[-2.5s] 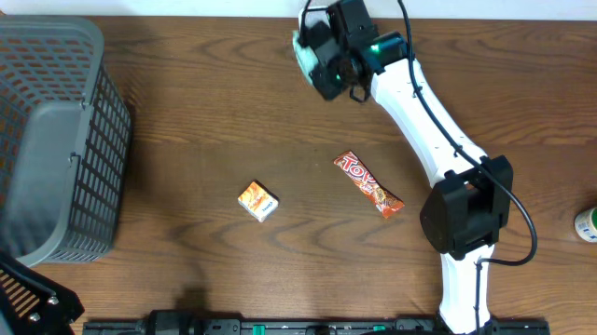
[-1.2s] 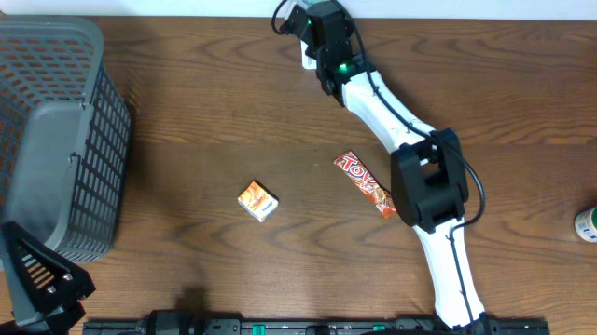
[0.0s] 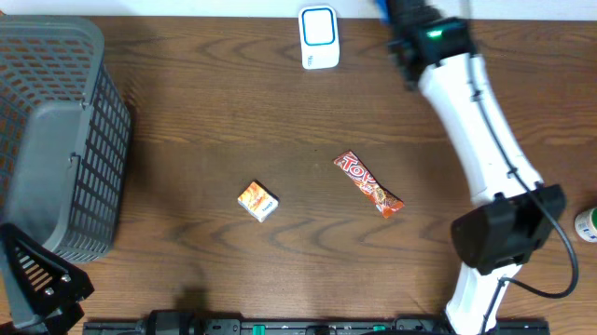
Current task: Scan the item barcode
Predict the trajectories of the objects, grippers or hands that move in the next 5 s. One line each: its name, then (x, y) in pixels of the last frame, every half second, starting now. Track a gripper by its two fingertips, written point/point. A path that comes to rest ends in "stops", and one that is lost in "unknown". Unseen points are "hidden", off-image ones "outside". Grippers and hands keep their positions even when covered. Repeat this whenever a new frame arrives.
red-orange candy bar: (368, 184) (368, 184) (368, 184) (368, 184) (368, 184) (368, 184) (368, 184) (368, 185) (369, 188) (359, 192) (314, 198)
robot's left gripper: outside/(5, 222) outside/(4, 223) outside/(0, 224) outside outside outside outside outside/(42, 210) outside/(54, 215) stops
robot's right gripper: (445, 44)/(445, 44) (570, 127)/(570, 127) (564, 165)/outside (504, 117)/(556, 119) (358, 145)/(400, 134) (325, 171)/(361, 147) (336, 177)/(366, 158) (350, 167)/(371, 152) (366, 170)/(369, 168) (343, 186)/(343, 186) (300, 184)/(300, 184)

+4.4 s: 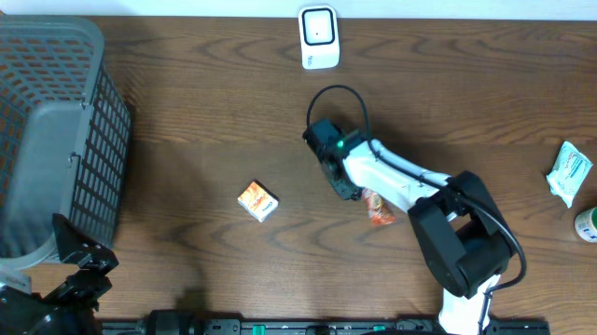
red-orange candy bar: (369, 191) (315, 199) (308, 193) (303, 188) (306, 203) (313, 229) (314, 240) stops
robot's right gripper: (359, 179)/(359, 179) (302, 186)/(302, 186) (294, 178)/(294, 178) (287, 172)/(287, 172) (296, 184)/(296, 184) (298, 225)/(298, 225) (302, 232)/(302, 232) (301, 217)/(316, 216) (335, 190)/(335, 190) (303, 228)/(303, 228) (280, 243)/(280, 243)

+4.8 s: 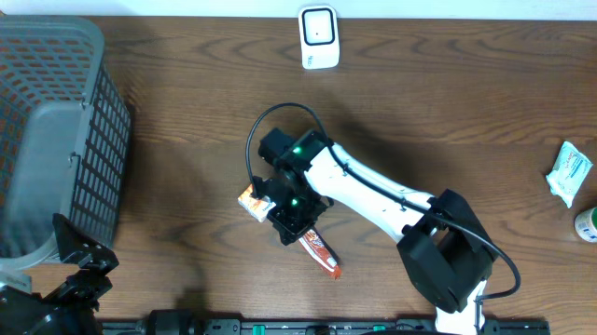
red-orange candy bar: (312, 243) (312, 243) (330, 235) (338, 229) (350, 231) (359, 234) stops
robot's right gripper: (285, 242)/(285, 242) (290, 251)/(290, 251) (313, 224)/(313, 224) (312, 198)/(312, 198) (330, 210)/(332, 209) (332, 203)/(332, 203) (340, 206)/(340, 206) (353, 221)/(353, 221) (358, 234)/(358, 234) (354, 229)/(354, 229) (361, 223)/(361, 223)

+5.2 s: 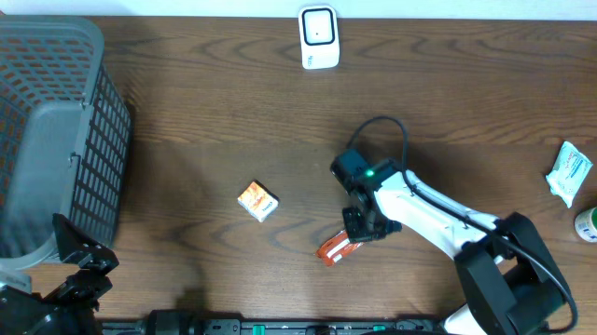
red-orange candy bar: (356, 237) (356, 236) (355, 236) (354, 235) (354, 235) (347, 228) (336, 222) (336, 222) (325, 222) (315, 221) (316, 214)
robot's right gripper: (368, 237)/(368, 237) (356, 199)/(356, 199) (365, 229)/(365, 229) (367, 202)/(367, 202) (381, 235)/(381, 235) (369, 220)/(371, 221) (328, 193)/(351, 194) (325, 218)/(361, 221) (319, 229)/(351, 233) (309, 245)/(321, 252) (320, 240)/(320, 240)

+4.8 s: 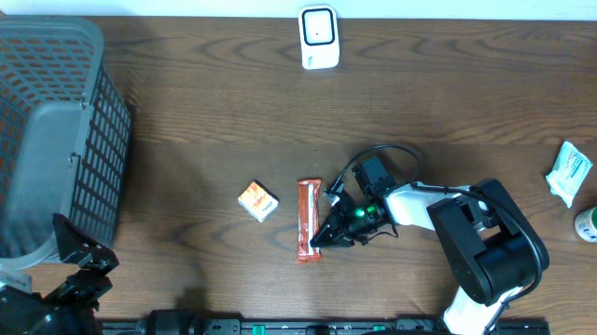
red-orange candy bar: (309, 221) (327, 205) (340, 201) (341, 211) (341, 211) (341, 211) (342, 213) (345, 214) (338, 202) (327, 194) (314, 178)
robot's right gripper: (317, 247)/(317, 247) (343, 225)/(343, 225) (360, 215)/(360, 215) (345, 224)/(382, 216) (342, 222)/(368, 217) (338, 221)/(364, 217) (341, 220)/(346, 220) (344, 221)/(344, 221) (336, 205)/(336, 205) (329, 199)/(329, 199) (317, 192)/(317, 192)

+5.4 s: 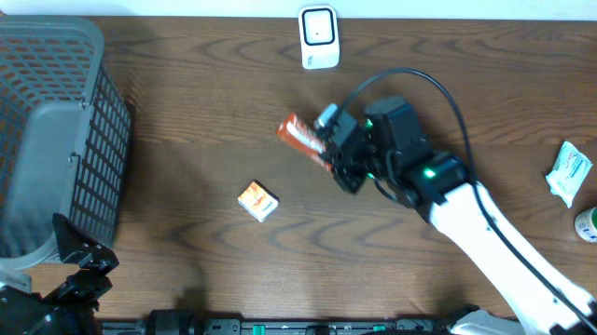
red-orange candy bar: (315, 149) (326, 103) (337, 57) (344, 32) (346, 37) (348, 42) (382, 58) (476, 114) (535, 162) (540, 185) (540, 185)
robot's right gripper: (321, 151)/(321, 151) (341, 70)/(341, 70) (353, 23)/(353, 23) (343, 34)/(343, 34) (343, 45)/(343, 45) (343, 47)/(343, 47) (388, 45)/(388, 45) (513, 102)/(513, 102) (536, 177)/(536, 177) (533, 121)/(568, 151) (395, 73)/(437, 91)

